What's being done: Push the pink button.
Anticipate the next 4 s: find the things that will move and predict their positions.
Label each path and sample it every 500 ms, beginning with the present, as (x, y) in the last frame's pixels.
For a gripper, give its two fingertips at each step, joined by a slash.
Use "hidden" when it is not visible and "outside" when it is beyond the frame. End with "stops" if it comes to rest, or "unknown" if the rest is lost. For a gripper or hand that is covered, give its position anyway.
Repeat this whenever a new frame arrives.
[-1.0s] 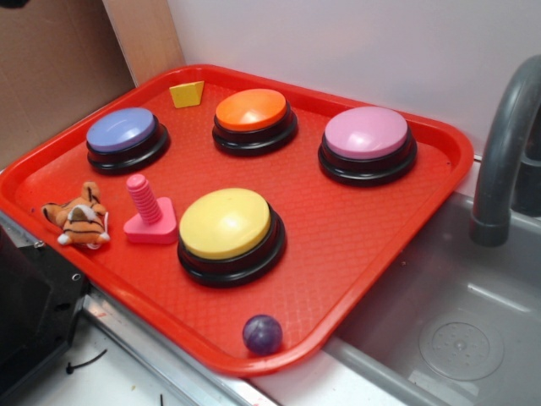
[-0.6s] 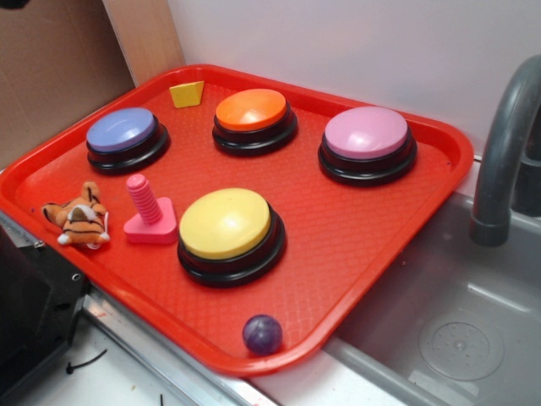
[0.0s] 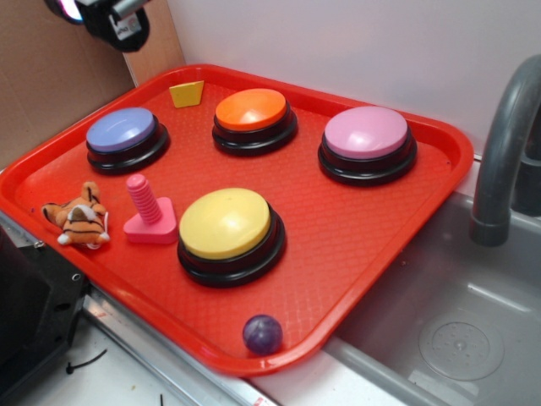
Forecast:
purple marble: (262, 334) (262, 334) (262, 334) (262, 334) (265, 333) (272, 331) stops
robot's right gripper: (101, 22)/(140, 41) (172, 72)/(211, 100) (272, 116)/(325, 143) (324, 123)/(382, 147) (335, 140)/(387, 166) (330, 151)/(380, 176) (327, 132)/(377, 158) (313, 113)/(364, 139) (297, 108)/(348, 134)

